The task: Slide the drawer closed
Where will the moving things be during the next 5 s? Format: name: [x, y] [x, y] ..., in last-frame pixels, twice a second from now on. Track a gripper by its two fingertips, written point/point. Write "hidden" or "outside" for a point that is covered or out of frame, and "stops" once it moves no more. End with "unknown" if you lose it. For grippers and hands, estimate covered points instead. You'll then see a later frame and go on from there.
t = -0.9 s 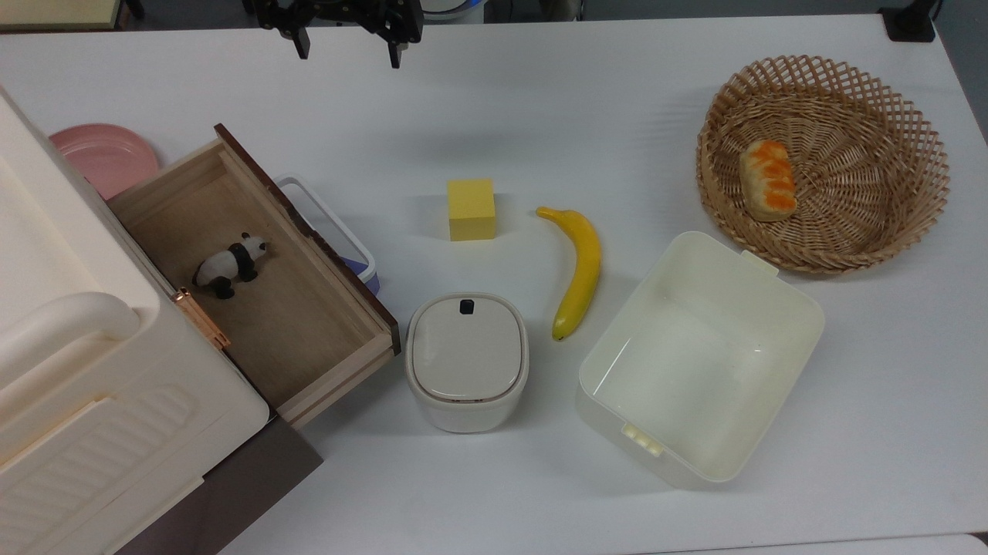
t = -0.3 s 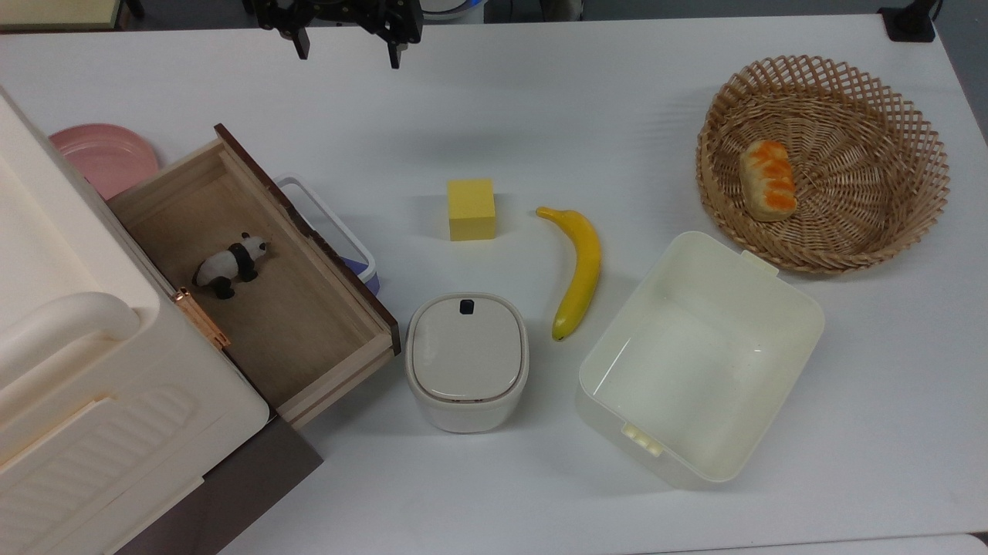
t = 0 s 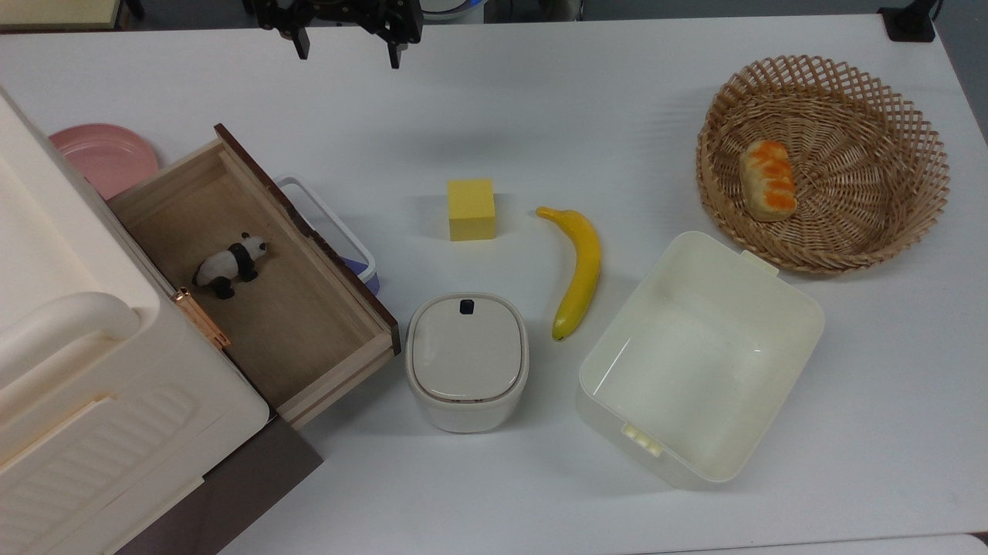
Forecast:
wooden drawer with metal handle: [250, 277] [250, 277] [250, 277] [250, 277] [250, 277] [250, 277] [250, 277] [211, 299] [160, 329] [128, 350] [127, 351]
toy panda: [230, 265] [230, 265] [230, 265] [230, 265] [230, 265] [230, 265] [230, 265] [193, 287] hidden hidden hidden
gripper: [310, 54]/[393, 63] [310, 55]/[394, 63] [321, 58]/[404, 65] [337, 72]/[418, 83] [376, 83]/[423, 124] [384, 112]/[412, 147] [383, 214]/[396, 231] [341, 245]/[351, 259] [250, 284]/[257, 299] [234, 298]/[241, 312] [262, 255]/[276, 269]

